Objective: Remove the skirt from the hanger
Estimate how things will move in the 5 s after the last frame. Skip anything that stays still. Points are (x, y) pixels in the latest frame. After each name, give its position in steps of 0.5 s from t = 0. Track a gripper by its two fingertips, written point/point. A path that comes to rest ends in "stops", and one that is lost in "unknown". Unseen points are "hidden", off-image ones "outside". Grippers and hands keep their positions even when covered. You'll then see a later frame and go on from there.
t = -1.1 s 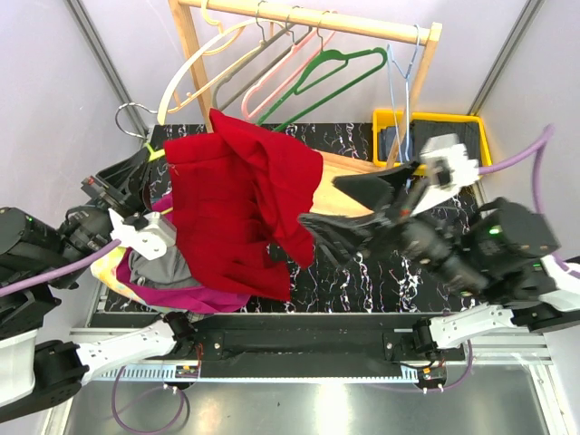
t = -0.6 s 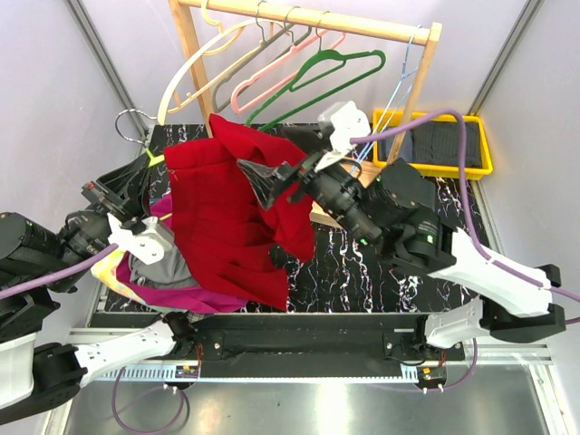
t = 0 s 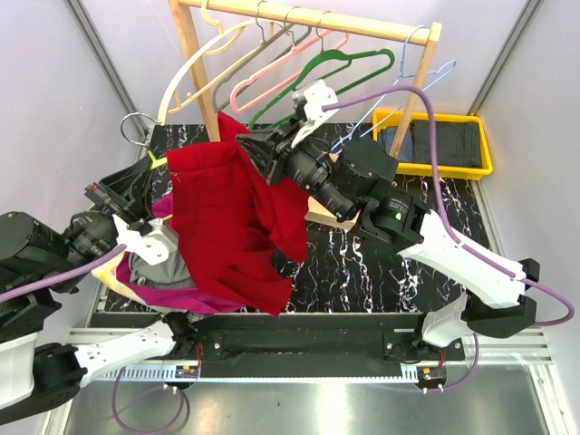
red skirt: (236, 212) (295, 185) (300, 195) (237, 236) (174, 225) (189, 209) (226, 248) (238, 255) stops
lime green hanger: (181, 181) (165, 184) (93, 213) (5, 243) (12, 215) (15, 246) (28, 213) (65, 165) (99, 183) (136, 201) (193, 168)
robot's left gripper: (157, 159)/(158, 160) (140, 167)/(141, 168) (21, 147)/(23, 148) outside outside outside outside (20, 173)/(22, 173) (92, 157)/(94, 158) (101, 185)/(103, 186) (174, 133)/(175, 134)
robot's right gripper: (240, 135)/(242, 133) (315, 93)/(315, 93) (360, 47)/(360, 47) (154, 159)/(154, 159) (111, 104)/(111, 104) (140, 65)/(140, 65) (161, 223)/(161, 223) (187, 288)/(203, 276) (185, 284)/(205, 257) (239, 264)/(253, 230) (398, 228)/(384, 189)

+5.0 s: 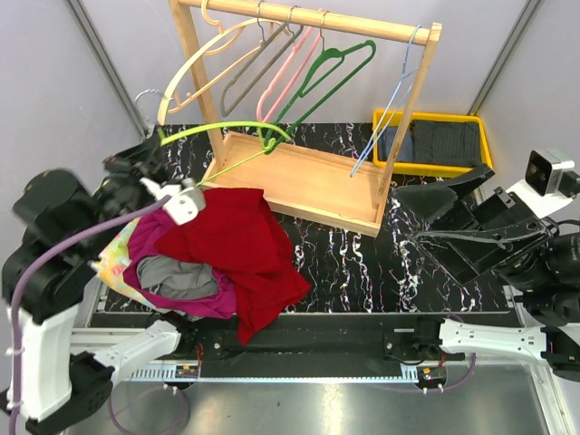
lime green hanger: (186, 170) (258, 141) (297, 126) (308, 96) (323, 86) (341, 88) (337, 91) (307, 93) (328, 77) (332, 83) (320, 92)
robot's left gripper: (164, 138)/(165, 140) (257, 101)/(258, 103) (320, 93)/(319, 94) (322, 51)/(322, 53) (337, 47)/(337, 48) (340, 50)/(338, 55) (336, 49)/(325, 77) (253, 45)/(271, 75) (85, 105)/(155, 123) (94, 106)/(160, 126) (56, 113)/(125, 131)
robot's right gripper: (405, 228)/(389, 188) (366, 230)/(363, 199) (406, 239)/(393, 207) (426, 248)/(408, 216) (428, 255)/(410, 225) (426, 255)/(409, 227) (419, 252)/(404, 225) (395, 231)/(393, 210) (337, 193)/(371, 180) (354, 175)/(397, 169) (355, 183)/(396, 170)

